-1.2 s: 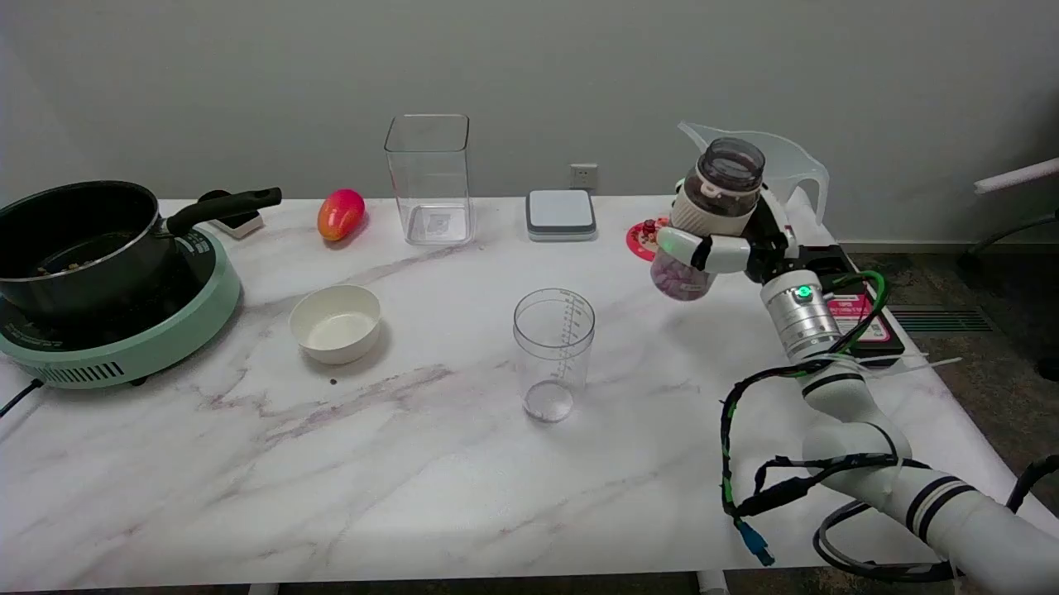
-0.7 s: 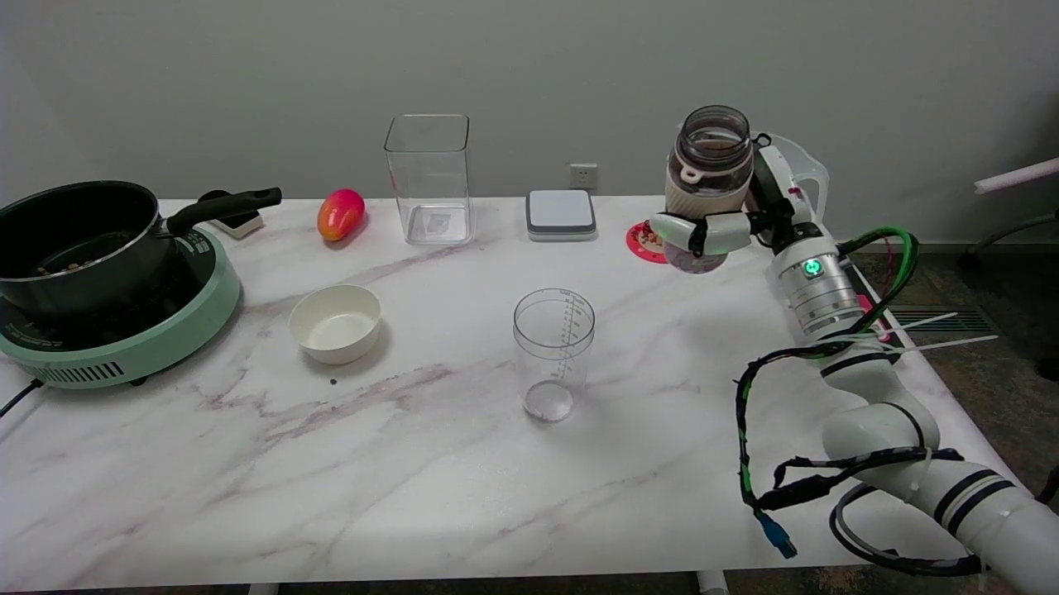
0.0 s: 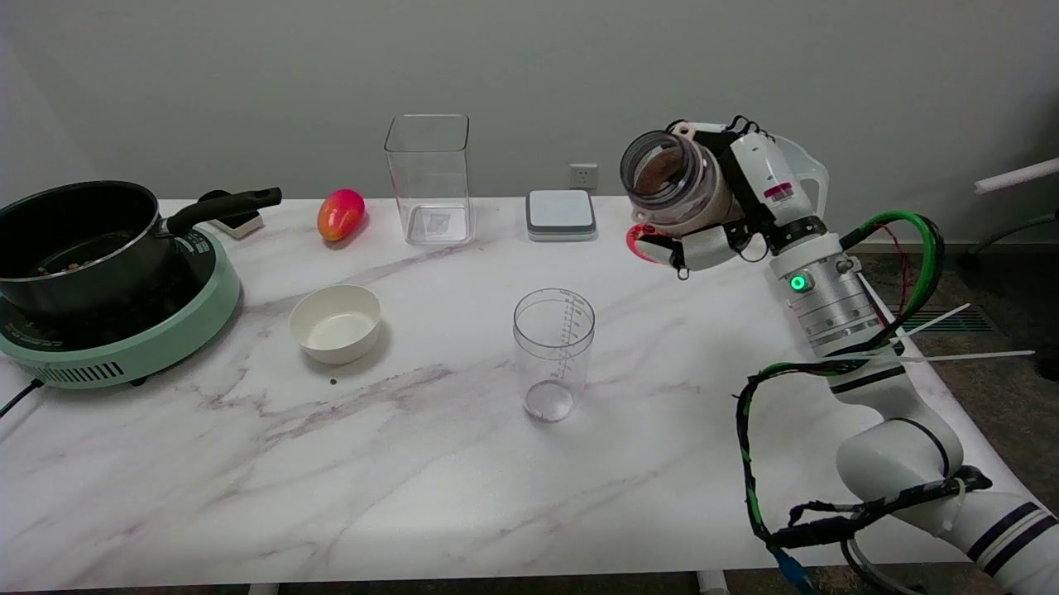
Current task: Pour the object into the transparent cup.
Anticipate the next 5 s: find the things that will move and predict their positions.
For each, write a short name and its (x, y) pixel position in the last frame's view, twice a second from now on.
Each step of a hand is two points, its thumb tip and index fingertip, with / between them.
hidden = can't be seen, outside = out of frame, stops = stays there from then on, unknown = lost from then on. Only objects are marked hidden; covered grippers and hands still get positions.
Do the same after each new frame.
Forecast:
transparent bottle with beige sleeve: (683, 183) (655, 212) (635, 241) (637, 244) (639, 246) (643, 246) (646, 244) (648, 239) (650, 235) stops
pink and white marshmallows: (702, 212) (686, 223) (675, 240) (677, 238) (678, 236) (681, 233) (677, 232) (669, 234) (662, 236) (640, 260) (608, 301)
white five-fingered robot hand: (639, 243)/(672, 132) (624, 270)/(641, 157) (616, 296)/(617, 182) (617, 294)/(611, 189) (619, 293)/(604, 197) (625, 290)/(600, 199) (628, 287)/(598, 199) (631, 284)/(595, 197) (633, 281)/(593, 196) (632, 278)/(588, 196) (630, 276)/(582, 199)

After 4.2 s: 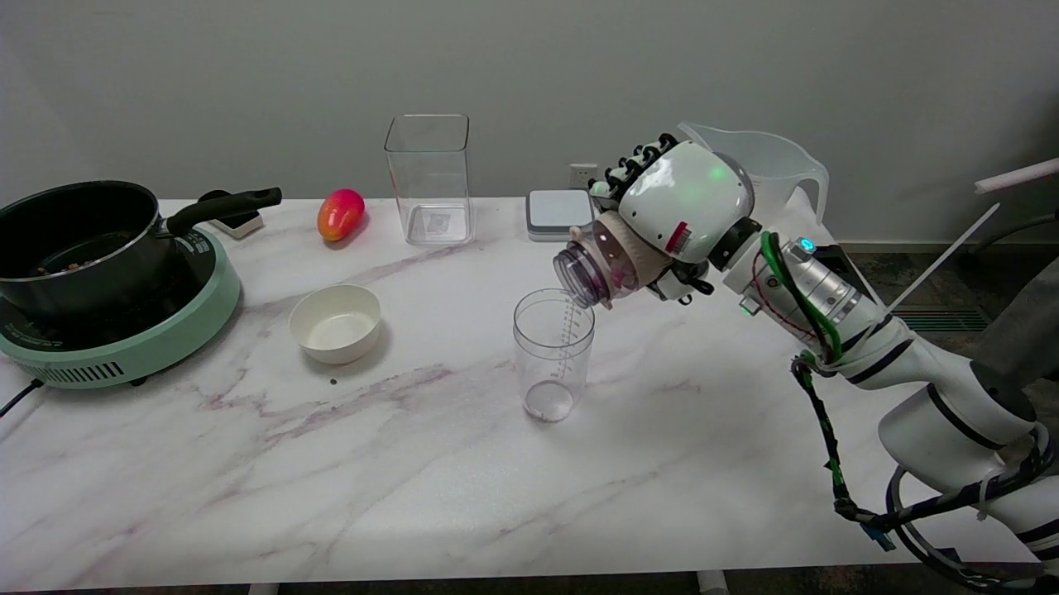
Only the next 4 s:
transparent bottle with beige sleeve: (650, 233) (646, 231) (643, 230) (639, 228) (646, 216) (648, 205) stops
pink and white marshmallows: (659, 236) (627, 277) (596, 317) (564, 357) (564, 357) (564, 356) (563, 358) (558, 373) (552, 391)
white five-fingered robot hand: (634, 279)/(592, 195) (632, 277)/(586, 197) (629, 275)/(579, 199) (627, 273)/(572, 202) (634, 262)/(577, 189) (638, 253)/(577, 180) stops

